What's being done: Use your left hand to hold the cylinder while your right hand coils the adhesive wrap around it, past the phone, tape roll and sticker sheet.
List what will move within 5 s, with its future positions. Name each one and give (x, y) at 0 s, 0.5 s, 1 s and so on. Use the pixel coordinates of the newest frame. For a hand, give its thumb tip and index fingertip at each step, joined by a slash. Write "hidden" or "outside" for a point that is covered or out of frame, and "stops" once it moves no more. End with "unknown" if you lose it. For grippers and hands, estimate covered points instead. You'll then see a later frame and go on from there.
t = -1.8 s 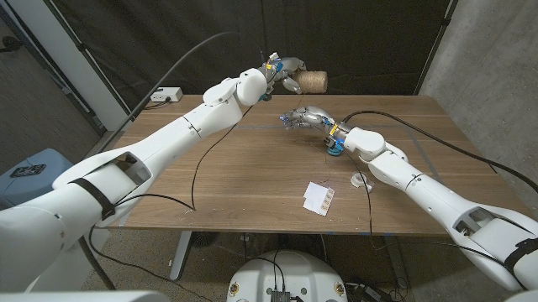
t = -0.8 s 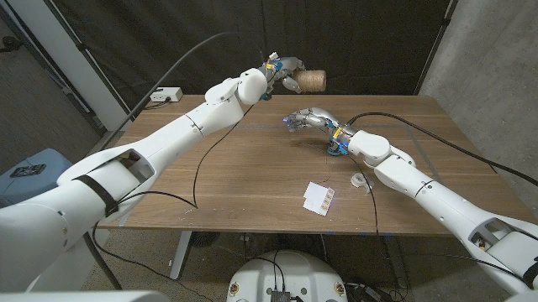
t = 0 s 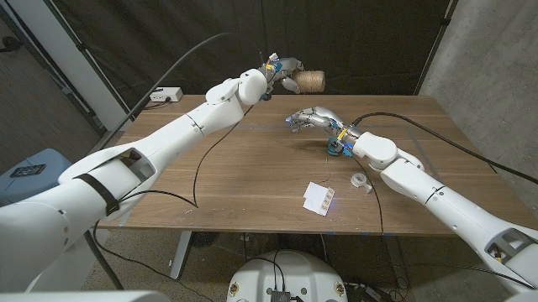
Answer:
brown twine spool: (308, 81) (310, 83) (311, 86) (312, 88) (313, 89) (313, 90) (313, 92) (313, 95) (313, 98) (313, 100) (313, 103)
left robot hand: (298, 92)/(303, 71) (301, 93)/(306, 73) (302, 95)/(307, 76) (302, 97)/(308, 78) (303, 98)/(308, 79) (303, 100)/(308, 80) (303, 101)/(308, 82) (302, 104)/(308, 84) (302, 106)/(308, 87) (302, 109)/(309, 89) (302, 111)/(309, 92)
right robot hand: (291, 117)/(287, 120) (292, 115)/(287, 119) (294, 112)/(288, 116) (295, 109)/(289, 114) (295, 107)/(289, 112) (297, 104)/(292, 109) (301, 102)/(295, 107) (303, 98)/(297, 103) (305, 94)/(299, 99) (306, 89)/(299, 95) (307, 85)/(300, 90)

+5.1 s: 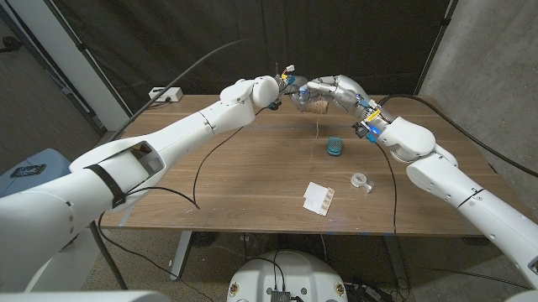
brown twine spool: (314, 103) (314, 106) (314, 109) (316, 113) (317, 115) (318, 117) (320, 120) (320, 122) (321, 125) stops
left robot hand: (302, 111)/(309, 92) (302, 113)/(309, 96) (303, 117)/(310, 99) (304, 120)/(312, 103) (305, 122)/(313, 104) (306, 124)/(314, 106) (307, 126)/(315, 109) (307, 128)/(316, 111) stops
right robot hand: (308, 85)/(300, 90) (309, 82)/(302, 87) (311, 79)/(303, 84) (311, 74)/(303, 79) (311, 70)/(304, 75) (312, 65)/(305, 70) (314, 61)/(307, 66) (319, 59)/(311, 63) (323, 56)/(316, 61) (330, 55)/(322, 59) (336, 53)/(328, 58)

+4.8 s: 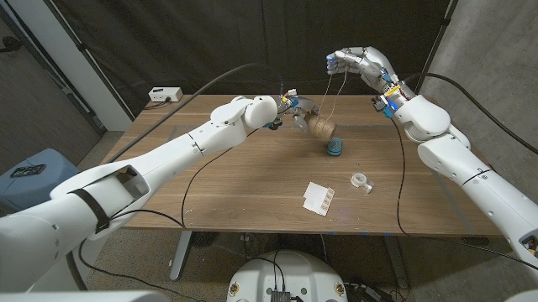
brown twine spool: (320, 127) (321, 127) (321, 127) (322, 127) (322, 126) (322, 125) (322, 123) (323, 121) (323, 117) (322, 113) (320, 110)
left robot hand: (307, 132)/(319, 114) (307, 132)/(319, 114) (307, 133)/(319, 114) (308, 133)/(320, 114) (308, 132)/(320, 113) (308, 131)/(320, 112) (308, 130)/(321, 110) (308, 128)/(321, 108) (308, 125)/(321, 104) (307, 121)/(321, 100) (306, 118)/(320, 97)
right robot hand: (335, 54)/(327, 58) (338, 53)/(330, 57) (341, 52)/(334, 56) (345, 51)/(338, 56) (346, 52)/(339, 57) (349, 55)/(342, 58) (351, 59)/(345, 63) (352, 66)/(346, 69) (352, 72)/(346, 75) (350, 79)/(344, 82) (349, 86)/(343, 89)

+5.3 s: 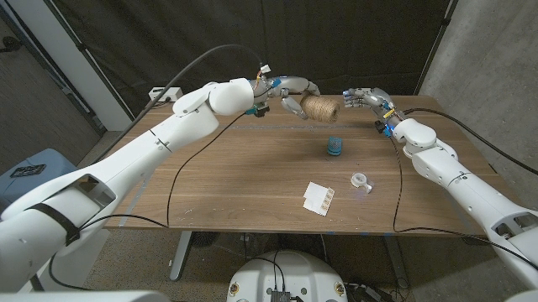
brown twine spool: (319, 108) (318, 102) (317, 98) (316, 94) (315, 91) (314, 89) (313, 87) (312, 85) (311, 81) (310, 78) (308, 76)
left robot hand: (306, 117)/(319, 96) (303, 112)/(318, 90) (303, 108)/(316, 86) (302, 104)/(315, 82) (301, 101)/(313, 80) (301, 99)/(312, 77) (300, 97)/(310, 75) (299, 95)/(309, 73) (299, 92)/(308, 70) (298, 89)/(307, 67) (298, 87)/(306, 66)
right robot hand: (349, 91)/(343, 94) (348, 97)/(342, 100) (346, 102)/(340, 104) (343, 106)/(338, 108) (339, 108)/(333, 111) (334, 111)/(328, 113) (329, 113)/(323, 116) (324, 117)/(318, 119) (319, 120)/(313, 123) (315, 122)/(310, 126) (312, 124)/(306, 127)

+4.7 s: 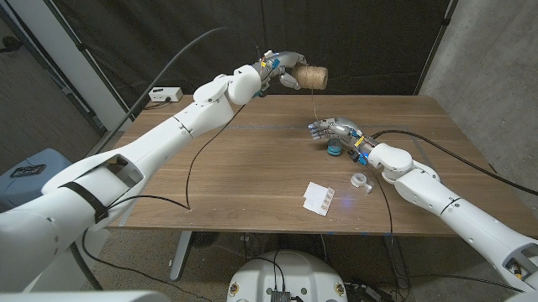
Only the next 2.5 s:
right robot hand: (314, 123)/(308, 127) (311, 124)/(305, 128) (307, 125)/(301, 128) (301, 124)/(295, 127) (297, 123)/(291, 127) (294, 124)/(288, 127)

